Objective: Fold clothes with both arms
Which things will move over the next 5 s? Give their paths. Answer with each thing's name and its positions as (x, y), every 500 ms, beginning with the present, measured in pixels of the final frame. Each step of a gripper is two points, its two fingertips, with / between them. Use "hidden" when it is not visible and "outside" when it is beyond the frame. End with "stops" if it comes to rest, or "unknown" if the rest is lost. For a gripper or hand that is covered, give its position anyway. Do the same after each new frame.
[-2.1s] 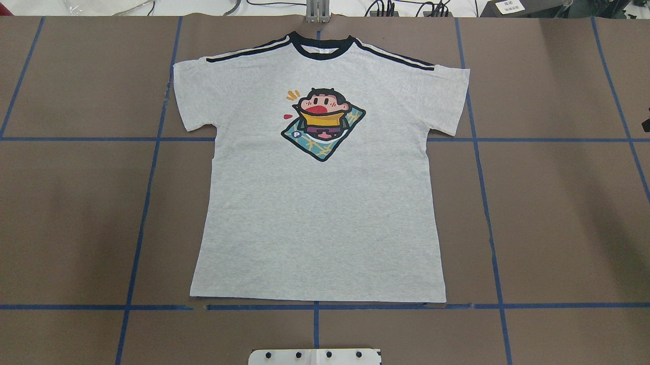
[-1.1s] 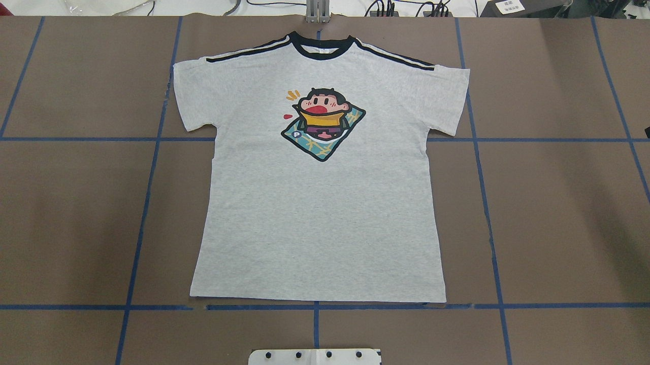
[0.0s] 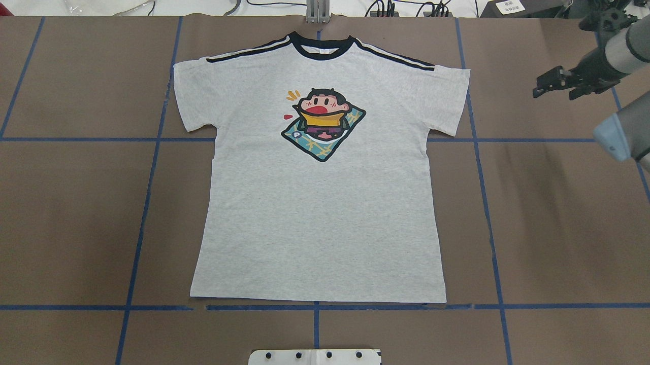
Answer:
robot's left gripper: outside outside outside outside outside outside outside outside outside (53, 69)/(87, 67) (118, 59)/(149, 53)
robot's right gripper: (535, 96)/(569, 97) (461, 71)/(491, 79) (447, 61)/(476, 69) (449, 66)/(474, 74) (462, 70)/(466, 72) (439, 57)/(440, 58) (389, 54)/(389, 54) (381, 53)/(385, 55) (368, 47)/(392, 59) (416, 58)/(446, 75) (475, 60)/(505, 79)

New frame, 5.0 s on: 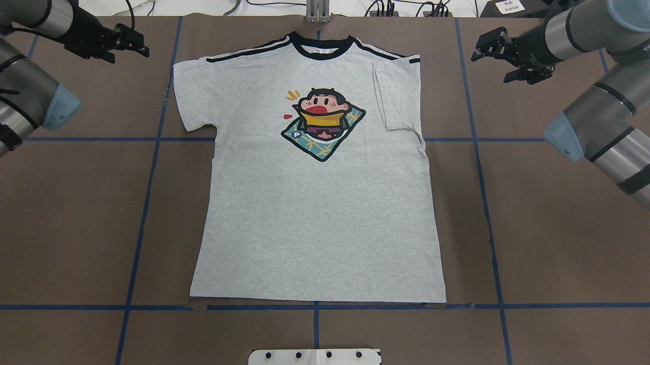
robot's left gripper: (115, 59)/(147, 54) (145, 56)/(174, 51) (164, 64)/(189, 61) (173, 65)/(188, 63) (172, 65)/(184, 64) (179, 67)/(183, 67) (188, 57)/(188, 57) (227, 46)/(227, 46) (246, 53)/(246, 53) (254, 52)/(254, 52) (260, 56)/(272, 55)
robot's right gripper: (473, 59)/(503, 79) (494, 66)/(522, 85) (502, 65)/(530, 85) (506, 63)/(533, 83) (507, 60)/(535, 80) (507, 57)/(534, 77) (508, 54)/(535, 75) (509, 54)/(536, 75) (514, 50)/(541, 72) stops

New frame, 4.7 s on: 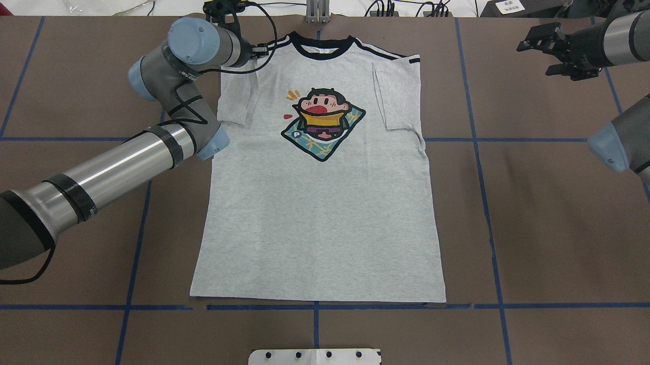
robot's left gripper: (255, 56)/(259, 56) (263, 55)/(281, 54) (238, 92)/(260, 90) (190, 138)/(215, 134) (158, 162)/(185, 158) (153, 166)/(181, 161) (153, 166)/(180, 161) (152, 166)/(180, 161) (151, 166)/(179, 161) (150, 166)/(177, 161) (169, 194)/(197, 186)
robot's right gripper: (519, 48)/(546, 70) (507, 54)/(533, 76) (464, 120)/(494, 139) (430, 202)/(466, 217) (410, 269)/(446, 290) (416, 281)/(448, 302) (420, 284)/(450, 304) (423, 290)/(450, 308) (432, 292)/(451, 305) (439, 299)/(440, 300) (437, 301)/(437, 301)

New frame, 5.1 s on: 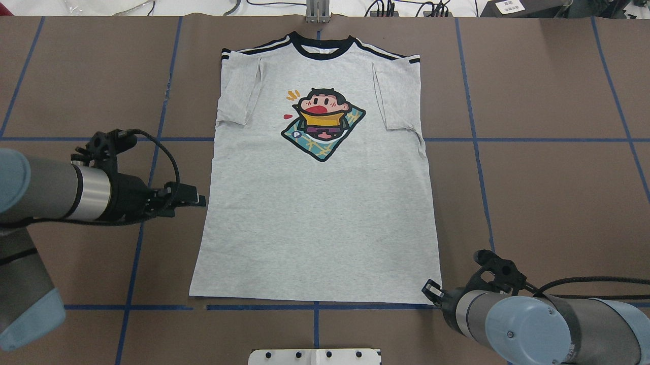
grey cartoon T-shirt: (320, 175) (320, 175) (320, 175) (320, 175) (320, 175) (320, 175) (320, 175) (322, 177) (328, 203) (328, 200) (326, 162)
robot's left gripper: (175, 209)/(203, 200) (173, 270)/(205, 260) (185, 291)/(216, 281) (184, 292)/(212, 283) (185, 292)/(209, 284) (188, 297)/(207, 291) (195, 297)/(196, 297) (200, 297)/(201, 296) (200, 316)/(200, 316) (208, 294)/(208, 293) (216, 179)/(216, 178)
robot's right gripper: (437, 301)/(438, 301) (441, 300)/(441, 300) (444, 296)/(445, 297) (444, 292)/(444, 293) (444, 290)/(444, 290) (443, 289)/(444, 289) (444, 287)/(444, 288) (450, 288)/(450, 289) (469, 316)/(469, 316) (465, 283)/(465, 283) (439, 193)/(439, 193)

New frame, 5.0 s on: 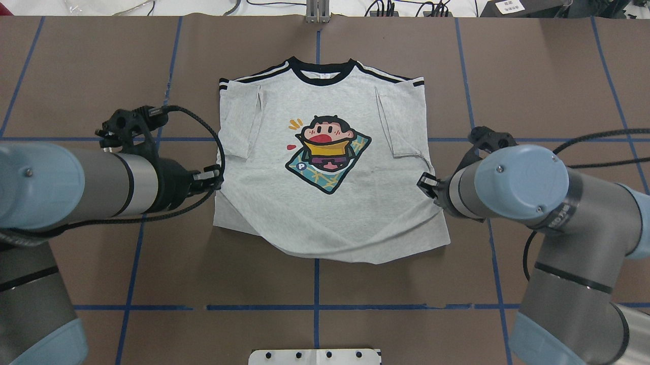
grey cartoon T-shirt: (326, 162) (325, 150) (325, 138) (324, 126) stops
robot's left gripper: (216, 183)/(217, 183) (214, 113)/(215, 112) (217, 91)/(217, 90) (212, 81)/(213, 81) (208, 81)/(219, 80) (195, 64)/(214, 63) (194, 57)/(213, 56) (194, 57)/(213, 56) (193, 58)/(212, 57) (191, 61)/(210, 60) (189, 63)/(209, 62)
robot's right gripper: (439, 197)/(439, 197) (432, 109)/(432, 109) (423, 67)/(424, 67) (424, 63)/(424, 63) (428, 66)/(429, 67) (427, 53)/(437, 57) (427, 84)/(444, 94) (421, 139)/(443, 155) (416, 161)/(437, 178) (423, 167)/(439, 179) (430, 170)/(431, 171)

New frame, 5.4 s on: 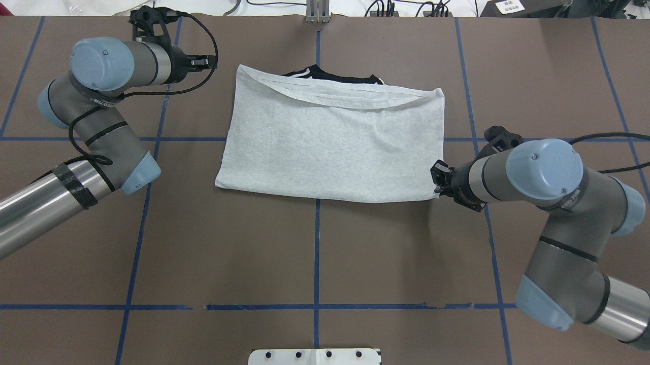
grey cartoon T-shirt: (334, 137) (351, 190) (367, 240) (370, 250) (370, 250) (370, 250) (370, 250) (370, 250) (370, 250) (355, 238) (322, 209)
robot's left gripper: (194, 66)/(214, 65) (189, 97)/(221, 95) (202, 143)/(232, 135) (221, 182)/(251, 170) (223, 208)/(255, 194) (221, 229)/(255, 216) (221, 227)/(252, 215) (230, 223)/(252, 214) (240, 212)/(241, 212) (229, 186)/(230, 185) (226, 113)/(227, 112)
robot's right gripper: (437, 190)/(438, 191) (429, 265)/(430, 265) (432, 354)/(433, 355) (426, 360)/outside (409, 250)/(446, 281) (410, 182)/(447, 211) (408, 176)/(445, 205) stops

